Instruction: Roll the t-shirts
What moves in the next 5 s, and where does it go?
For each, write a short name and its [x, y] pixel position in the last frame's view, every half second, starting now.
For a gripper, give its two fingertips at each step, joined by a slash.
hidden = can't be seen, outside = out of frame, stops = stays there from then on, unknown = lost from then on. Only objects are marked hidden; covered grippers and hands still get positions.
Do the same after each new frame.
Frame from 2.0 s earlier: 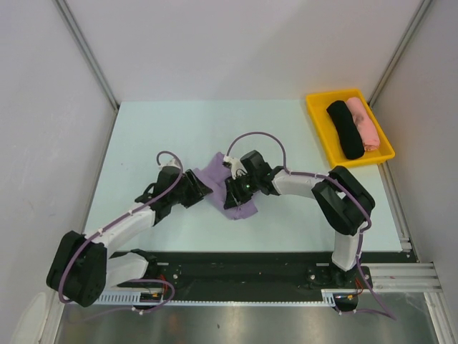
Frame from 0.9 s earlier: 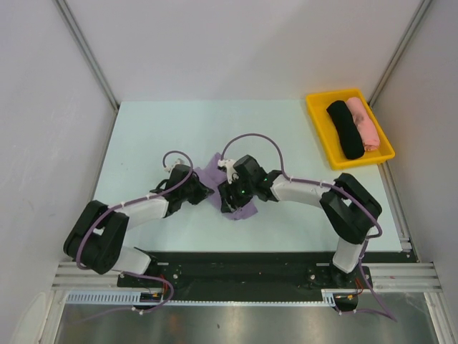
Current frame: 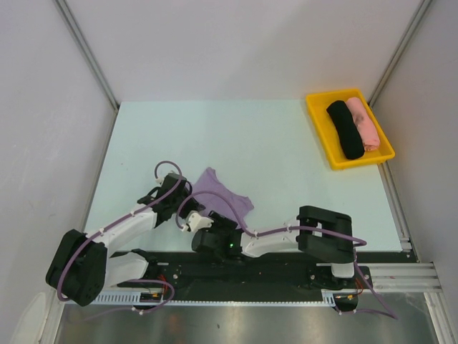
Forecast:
purple t-shirt: [218, 199] [220, 196] [221, 198] [223, 198] [224, 198] [225, 197] stops
robot's left gripper: [203, 208]/[203, 208] [195, 209]/[206, 199] [199, 193]/[204, 189] [212, 191]/[212, 190] [219, 190]/[219, 190] [222, 189]/[222, 189] [218, 186]/[226, 180] [204, 173]/[209, 169] [213, 189]/[217, 186] [217, 186]/[221, 184] [217, 185]/[221, 183]
robot's right gripper: [216, 232]/[225, 218] [221, 221]/[224, 216] [223, 216]/[227, 214] [224, 215]/[228, 214] [225, 211]/[240, 204] [220, 220]/[233, 205] [227, 214]/[236, 204] [228, 210]/[234, 205] [225, 209]/[233, 205] [230, 190]/[246, 187] [228, 192]/[243, 193]

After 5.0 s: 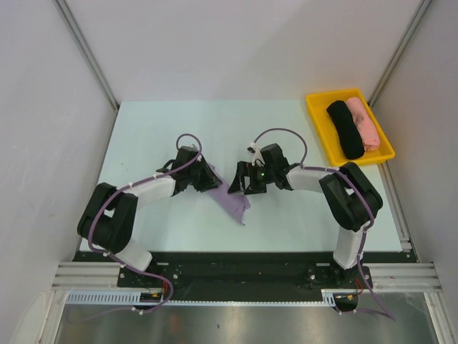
purple t-shirt: [226, 194] [226, 194] [225, 193] [225, 193] [228, 190] [251, 172] [293, 140] [336, 111] [334, 115] [330, 126] [331, 129]
robot's left gripper: [217, 185]/[221, 183] [218, 185]/[222, 182] [217, 184]/[221, 181] [215, 182]/[222, 177] [207, 168]/[215, 163] [200, 185]/[209, 182] [200, 191]/[209, 190] [202, 193]/[210, 192] [202, 197]/[211, 197] stops
robot's right gripper: [229, 192]/[244, 193] [220, 192]/[233, 193] [218, 193]/[227, 194] [222, 194]/[225, 195] [231, 192]/[234, 192] [250, 178]/[254, 177] [293, 137]/[297, 136] [335, 119]/[340, 118] [335, 117]/[339, 115] [329, 132]/[333, 131] [330, 134]/[334, 133]

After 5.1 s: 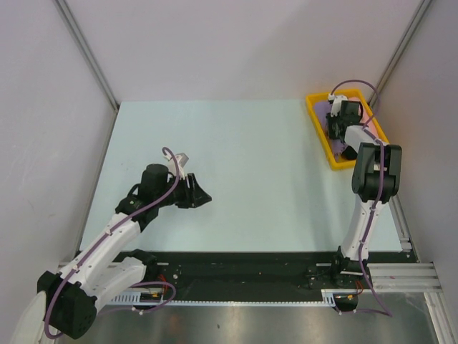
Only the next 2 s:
robot's left gripper: [202, 198]/[211, 198] [202, 198]/[210, 198] [201, 196]/[210, 196] [200, 195]/[209, 195] [192, 192]/[209, 191]
robot's right gripper: [330, 134]/[334, 133] [329, 135]/[336, 134] [327, 136]/[342, 135] [330, 124]/[346, 125] [280, 122]/[305, 121]

